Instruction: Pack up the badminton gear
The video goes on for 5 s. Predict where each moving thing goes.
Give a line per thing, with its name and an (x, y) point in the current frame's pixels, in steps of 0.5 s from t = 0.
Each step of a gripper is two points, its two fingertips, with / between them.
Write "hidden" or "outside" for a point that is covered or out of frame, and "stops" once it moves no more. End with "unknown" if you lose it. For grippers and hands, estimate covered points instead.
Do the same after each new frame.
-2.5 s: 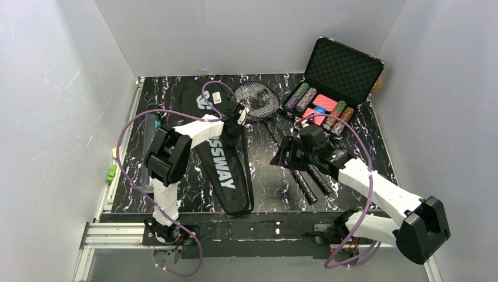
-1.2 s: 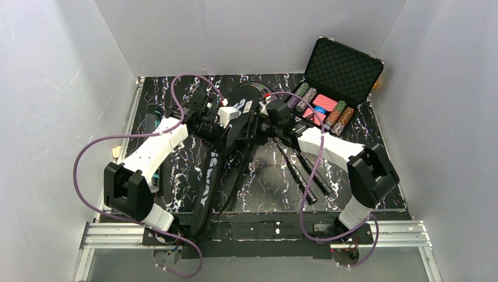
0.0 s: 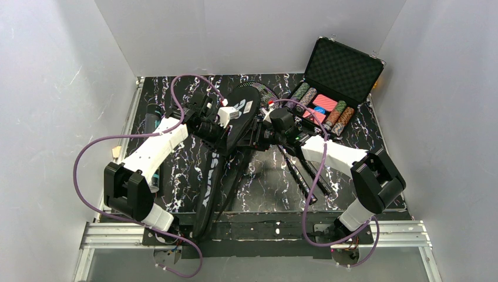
black Crossway racket bag: (225, 159) (224, 162) (223, 165) (218, 167) (223, 170) (229, 167) (224, 162) (219, 154) (216, 153) (213, 152) (210, 151)
left gripper: (225, 146)/(221, 149) (225, 147)/(221, 150) (226, 148)/(222, 151) (229, 152)/(225, 154) (229, 150)/(225, 153) (223, 144)/(221, 147) (218, 138)/(216, 142) (212, 129)/(211, 132) (211, 127)/(209, 130) (209, 125)/(207, 128) (207, 123)/(205, 126)
right gripper: (248, 144)/(249, 139) (245, 144)/(245, 139) (241, 145)/(241, 141) (237, 148)/(237, 143) (235, 150)/(235, 145) (235, 151)/(235, 146) (237, 149)/(237, 144) (241, 139)/(241, 129) (256, 140)/(258, 133) (271, 142)/(276, 137) (286, 143)/(293, 141)

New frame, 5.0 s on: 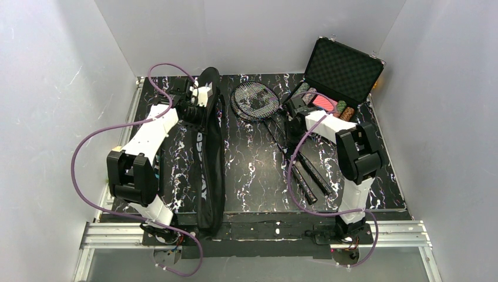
black badminton racket: (284, 138) (279, 135) (280, 141) (281, 168) (283, 183) (284, 196) (279, 198) (272, 195) (253, 176) (239, 155) (232, 153)
left gripper: (207, 122)/(205, 125) (208, 123)/(206, 126) (211, 125)/(208, 128) (212, 125)/(208, 127) (213, 124)/(209, 127) (213, 124)/(210, 126) (214, 123)/(210, 125) (216, 123)/(212, 125) (218, 121)/(214, 123) (217, 121)/(214, 123) (220, 124)/(216, 127)
right gripper: (288, 143)/(295, 141) (284, 140)/(289, 138) (287, 153)/(291, 151) (285, 178)/(290, 175) (288, 195)/(293, 192) (289, 209)/(294, 206) (283, 208)/(288, 205) (274, 203)/(279, 200) (253, 184)/(257, 181) (240, 167)/(245, 165) (233, 164)/(237, 162)

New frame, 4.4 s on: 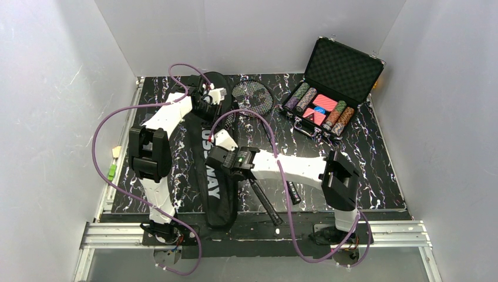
black Crossway racket bag: (212, 150) (213, 155) (214, 158) (214, 159) stops
black badminton racket: (241, 158) (233, 152) (228, 156) (225, 159) (222, 162) stops
black badminton racket: (268, 141) (268, 141) (268, 141) (268, 141) (268, 141) (268, 139) (270, 136) (271, 133) (287, 160) (287, 210) (270, 203)
left gripper: (217, 120)/(213, 122) (220, 124)/(216, 126) (220, 126)/(217, 129) (217, 128)/(213, 131) (214, 131)/(210, 133) stops
right gripper: (243, 169)/(247, 167) (234, 163)/(239, 162) (237, 158)/(242, 157) (252, 142)/(259, 141) (267, 126)/(276, 126) (267, 129)/(275, 129) (270, 135)/(277, 135) (273, 142)/(278, 141) (293, 174)/(297, 172) (290, 218)/(295, 215) (271, 210)/(276, 207)

